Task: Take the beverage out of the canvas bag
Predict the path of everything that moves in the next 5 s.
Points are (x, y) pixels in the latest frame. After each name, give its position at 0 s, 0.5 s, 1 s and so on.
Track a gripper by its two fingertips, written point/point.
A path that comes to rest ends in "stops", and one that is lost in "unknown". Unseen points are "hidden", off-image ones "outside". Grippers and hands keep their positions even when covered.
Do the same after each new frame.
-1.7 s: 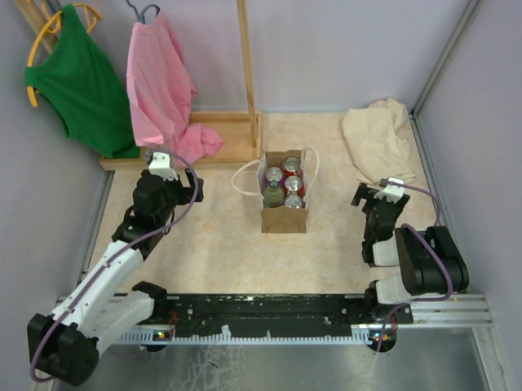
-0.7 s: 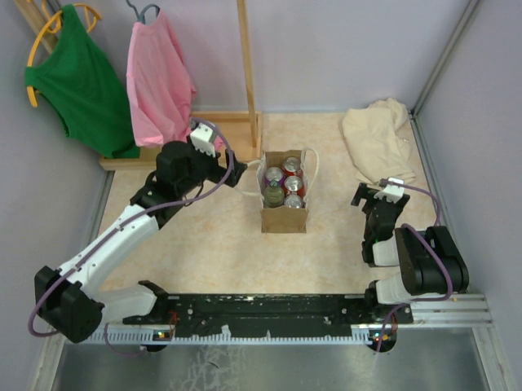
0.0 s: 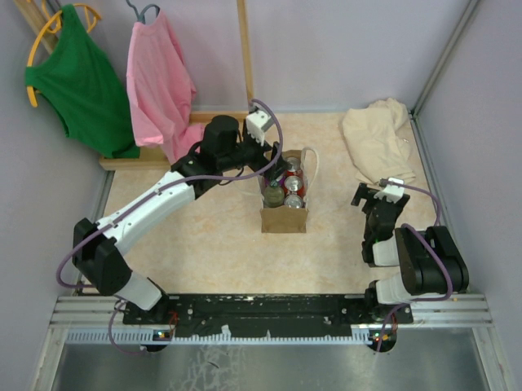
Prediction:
robot's left gripper: (272, 148)/(290, 165) (295, 174)/(295, 174) (299, 192)/(299, 192) (296, 196)/(299, 201) (291, 202)/(300, 213) (289, 197)/(305, 216) (287, 197)/(304, 216) (287, 196)/(305, 216) (291, 196)/(308, 214) (289, 197)/(306, 214) (290, 201)/(303, 213)

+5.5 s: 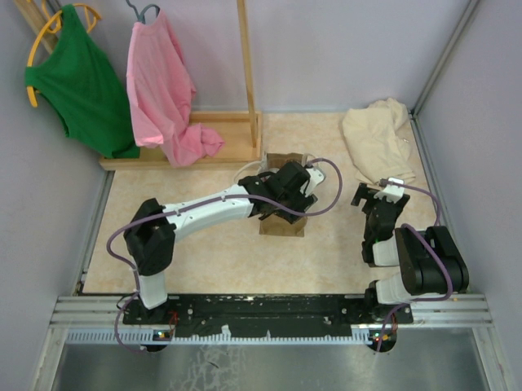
purple soda can: hidden hidden (294, 198) hidden hidden (225, 165) (228, 170) (230, 176) stops
robot's left gripper: (286, 200)/(299, 215) (292, 181)/(305, 198) (290, 173)/(303, 191) (286, 144)/(302, 162) (212, 113)/(233, 123) (215, 152)/(234, 159) (221, 169)/(238, 174) (221, 168)/(239, 172) (214, 152)/(240, 159) (241, 121)/(265, 139) (262, 172)/(277, 191)

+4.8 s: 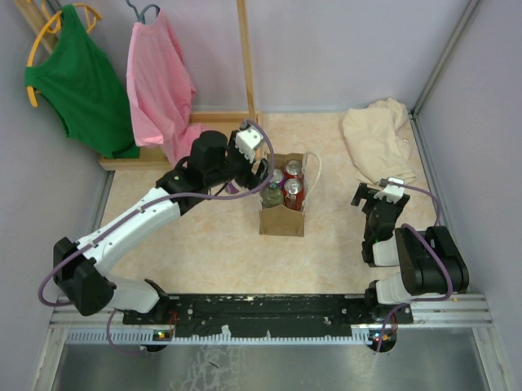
clear glass bottle: (272, 199) (272, 199) (272, 199) (272, 199) (272, 199) (272, 199) (272, 199) (272, 199) (272, 199) (272, 184) (272, 157)
robot's left gripper: (256, 157)/(273, 175) (267, 170)/(284, 192) (265, 179)/(283, 199) (267, 182)/(283, 198) (274, 187)/(279, 191) (274, 186)/(281, 193) (273, 186)/(284, 197) (276, 185)/(281, 190) (273, 184)/(279, 189) (276, 166)/(282, 172) (271, 118)/(279, 124)

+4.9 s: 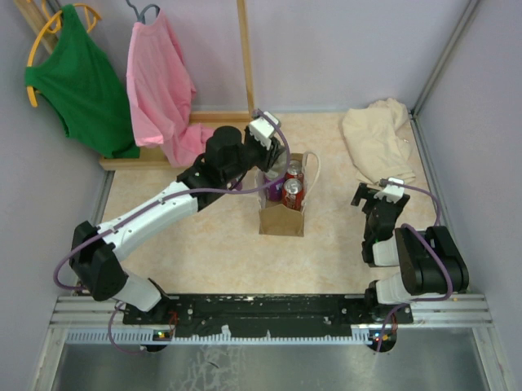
clear glass bottle: (275, 163) (262, 144) (233, 158) (204, 172) (195, 178) (198, 178) stops
robot's left gripper: (277, 139)/(284, 145) (263, 116)/(271, 122) (201, 100)/(210, 103) (186, 137)/(195, 138) (190, 160)/(198, 161) (192, 160)/(199, 160) (186, 157)/(203, 157) (189, 150)/(209, 151) (243, 136)/(262, 149) (276, 160)/(291, 180) (281, 171)/(290, 195)

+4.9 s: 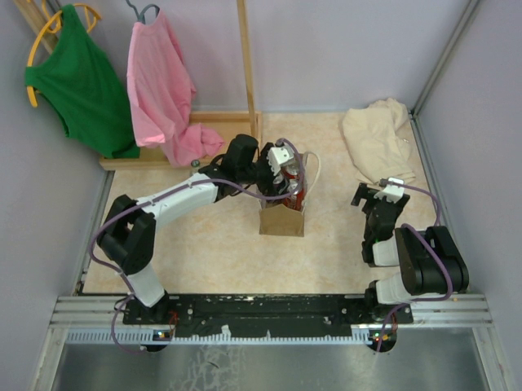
robot's left gripper: (280, 170)/(290, 194) (284, 177)/(291, 201) (287, 178)/(293, 202) (286, 178)/(291, 204) (289, 175)/(293, 202) (292, 179)/(295, 204) (292, 182)/(296, 205) (293, 183)/(296, 206) (298, 183)/(301, 206) (299, 183)/(302, 207) (299, 184)/(302, 201)

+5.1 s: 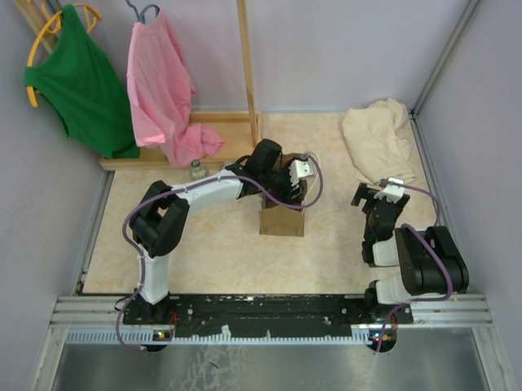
red cola can: (293, 195) (290, 195) (287, 189) (284, 152) (246, 143) (214, 154) (214, 192) (222, 202) (229, 203) (234, 203) (234, 203)
robot's left gripper: (299, 184)/(302, 201) (294, 183)/(299, 200) (288, 174)/(295, 192) (289, 139)/(299, 158) (262, 116)/(278, 133) (195, 121)/(215, 132) (207, 175)/(224, 183) (218, 183)/(234, 191) (229, 184)/(245, 193) (227, 177)/(250, 191) (222, 124)/(249, 142)

